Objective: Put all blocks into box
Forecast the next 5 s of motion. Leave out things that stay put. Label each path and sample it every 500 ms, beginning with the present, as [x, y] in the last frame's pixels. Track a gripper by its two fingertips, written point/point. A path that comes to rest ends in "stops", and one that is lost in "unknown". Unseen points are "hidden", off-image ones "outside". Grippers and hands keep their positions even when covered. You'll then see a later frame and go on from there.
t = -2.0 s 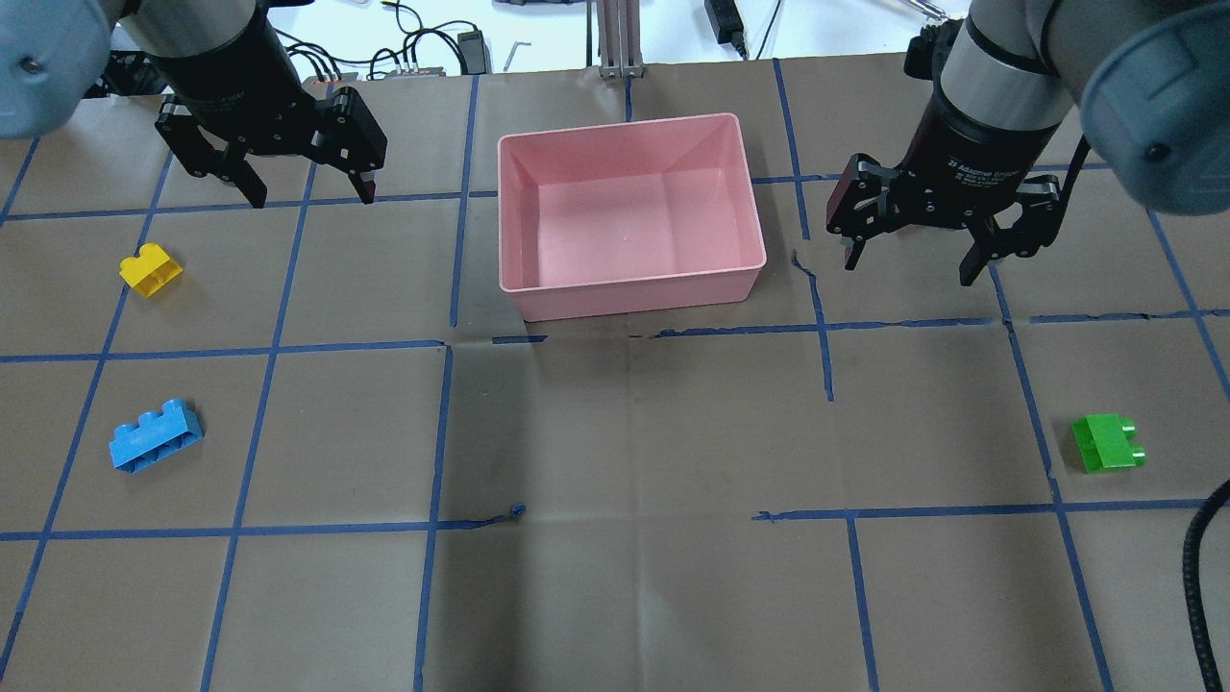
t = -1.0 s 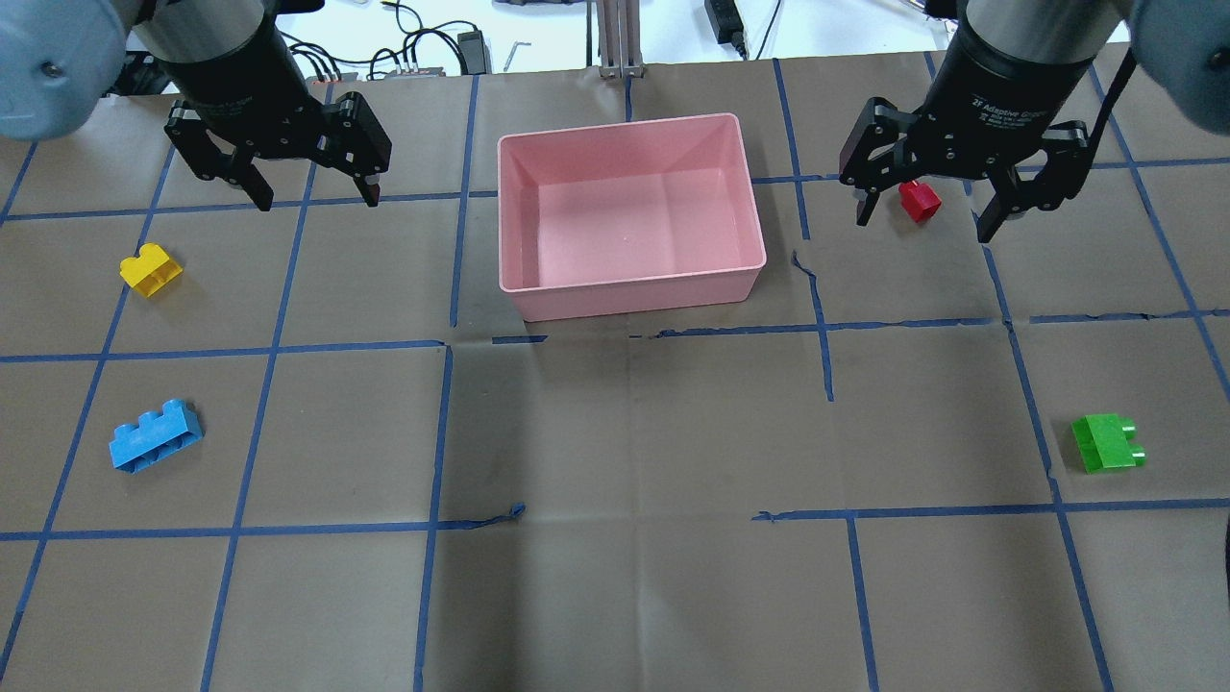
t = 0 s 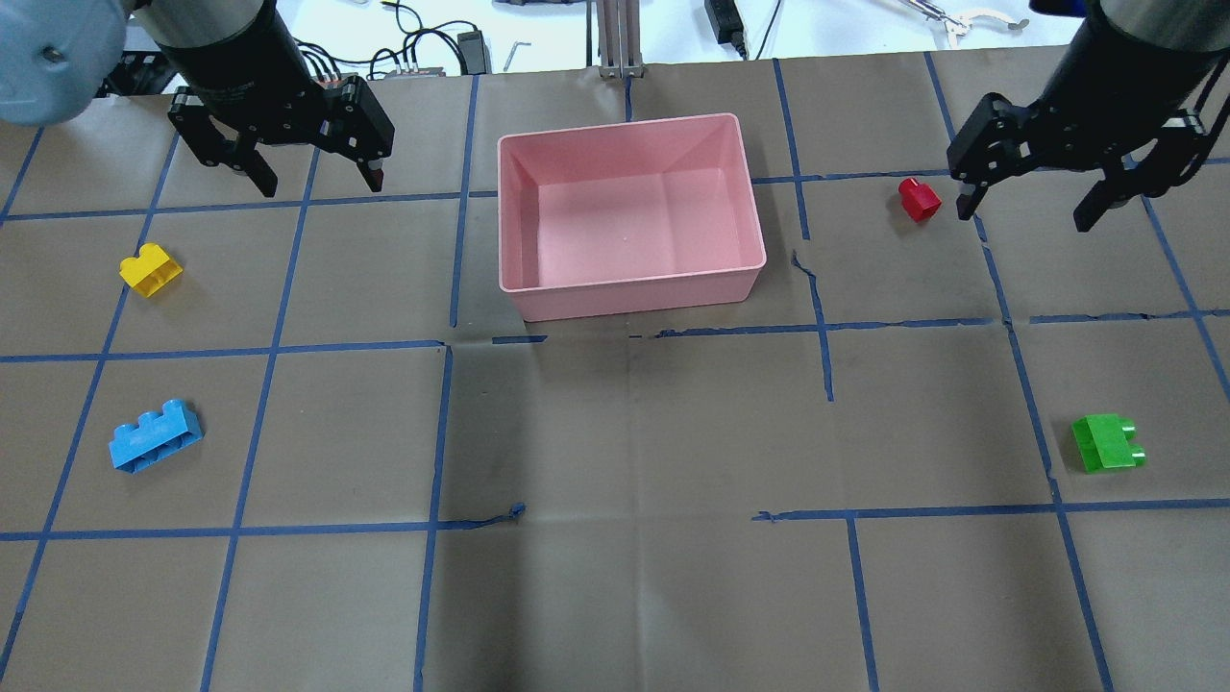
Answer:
robot's left gripper: [281, 189]/[377, 183] [266, 190]/[361, 187] [171, 214]/[261, 207] [114, 236]/[197, 229] [95, 251]/[170, 249] [89, 298]/[155, 298] [127, 369]/[173, 388] [130, 404]/[152, 446] [147, 411]/[162, 462] [152, 411]/[166, 462] [156, 418]/[166, 453]
robot's right gripper: [971, 216]/[1078, 227] [1137, 260]/outside outside [1228, 363]/outside [1140, 390]/[1228, 393] [1084, 401]/[1161, 396] [1066, 423]/[1137, 414] [1085, 435]/[1157, 427] [1077, 451]/[1147, 444] stops

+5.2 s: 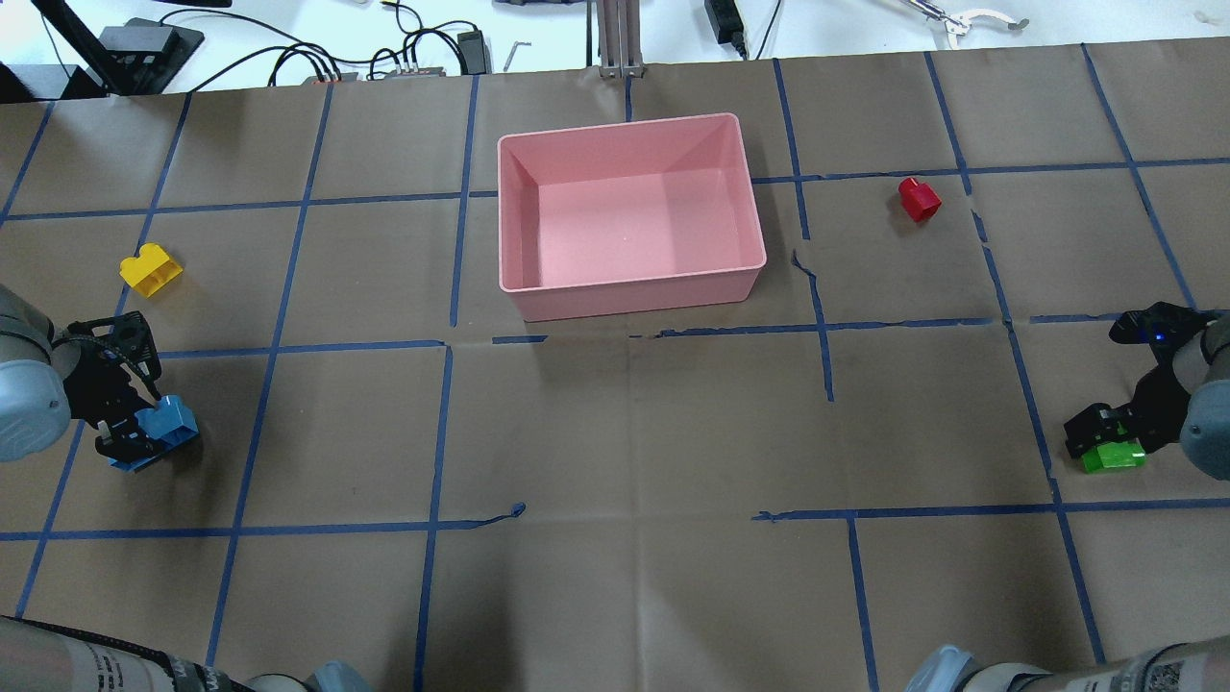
blue block: [152, 432] [156, 325] [300, 246] [444, 167] [512, 176] [535, 202] [555, 233] stops
green block: [1109, 442] [1109, 442] [1127, 427] [1145, 411] [1180, 318] [1171, 230] [1107, 209] [942, 182] [755, 163] [673, 213] [660, 237]
robot's left gripper: [152, 411]/[162, 446] [156, 308]/[168, 344] [279, 195]/[293, 231] [433, 149]/[456, 183] [501, 158]/[528, 188] [513, 170]/[542, 203] [485, 145]/[527, 191] [297, 129]/[347, 168] [149, 162]/[206, 184] [115, 194]/[167, 213] [116, 220]/[162, 244]
robot's right gripper: [1073, 451]/[1141, 447] [1074, 451]/[1140, 450] [1085, 450]/[1134, 449] [1114, 416]/[1165, 415] [1154, 325]/[1212, 327] [1132, 232]/[1197, 235] [1075, 219]/[1139, 222] [916, 193]/[973, 194] [720, 169]/[771, 173] [637, 204]/[688, 209] [623, 178]/[691, 185]

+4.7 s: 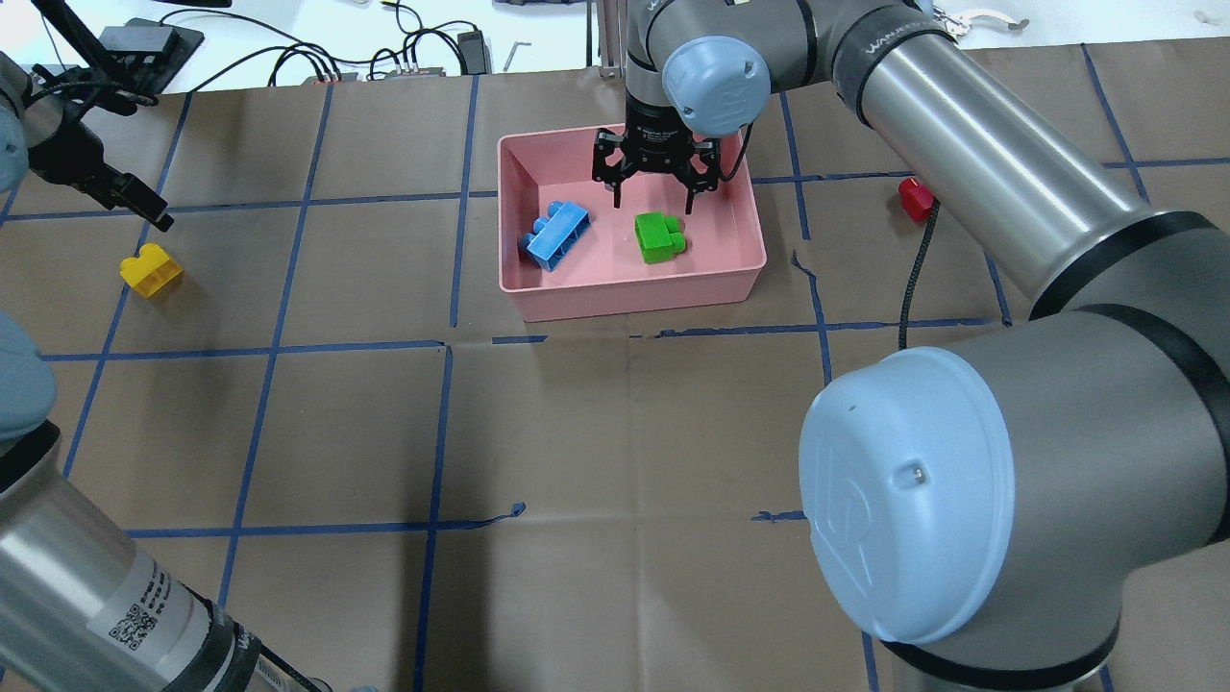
yellow block: [150, 269] [151, 270] [153, 271] [151, 269] [147, 256] [208, 223] [370, 178] [525, 181] [603, 224] [617, 240] [617, 240]
small red block: [919, 198] [919, 198] [919, 198] [919, 198] [919, 198] [919, 198] [922, 200] [929, 195] [953, 165] [969, 142] [855, 148]
robot's left gripper: [115, 203]/[166, 223] [121, 230]/[163, 255] [135, 250]/[169, 273] [143, 257]/[167, 273] [131, 247]/[157, 262] [176, 205]/[207, 218] [338, 156]/[382, 161] [531, 170]/[574, 174] [563, 178]/[614, 186] [532, 152]/[604, 162] [418, 151]/[505, 156]
robot's right gripper: [623, 204]/[685, 210] [638, 152]/[708, 160] [777, 107]/[848, 106] [882, 125]/[943, 106] [901, 165]/[951, 140] [903, 198]/[955, 177] [898, 207]/[947, 192] [913, 202]/[934, 196] [930, 171]/[952, 164] [940, 149]/[967, 145] [830, 155]/[859, 153]

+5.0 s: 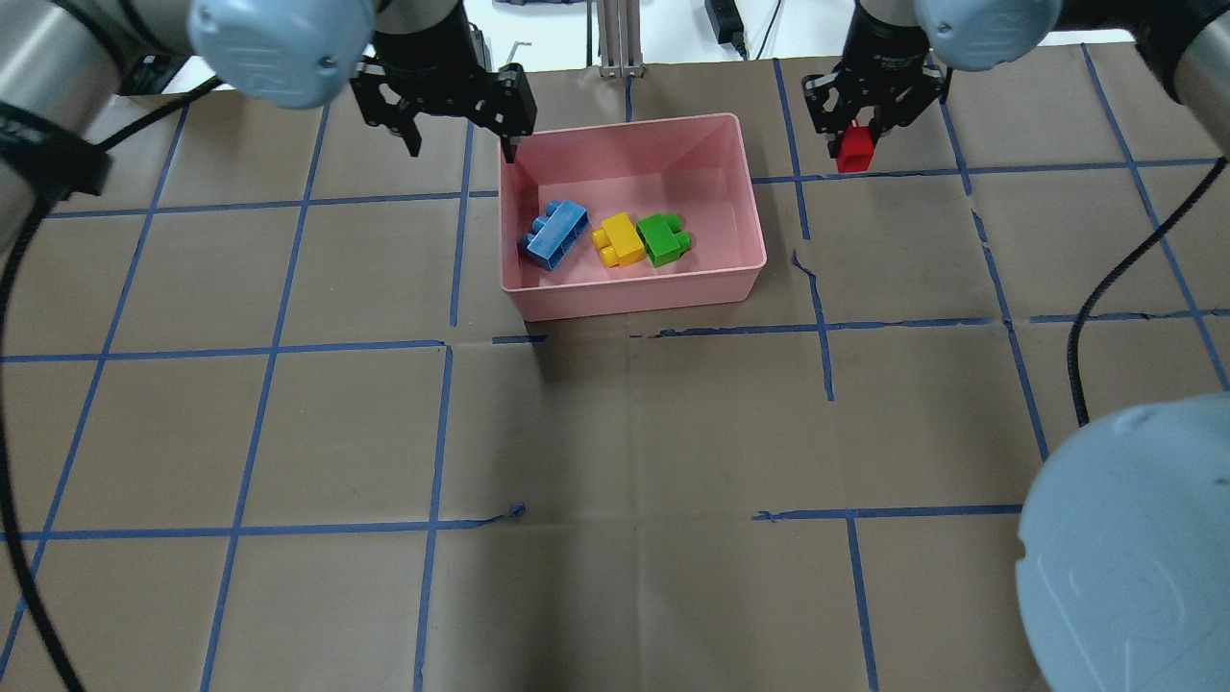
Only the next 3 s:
small red block: [855, 148] [705, 196] [652, 205] [629, 192] stops
robot's left gripper: [418, 151]/[505, 156] [316, 209]/[414, 208] [301, 233]/[399, 230] stops
robot's right gripper: [830, 155]/[859, 153] [690, 202]/[718, 204] [636, 225]/[670, 229] [645, 175]/[714, 183] [711, 148]/[787, 152] [788, 173]/[874, 173] [852, 219]/[948, 213]

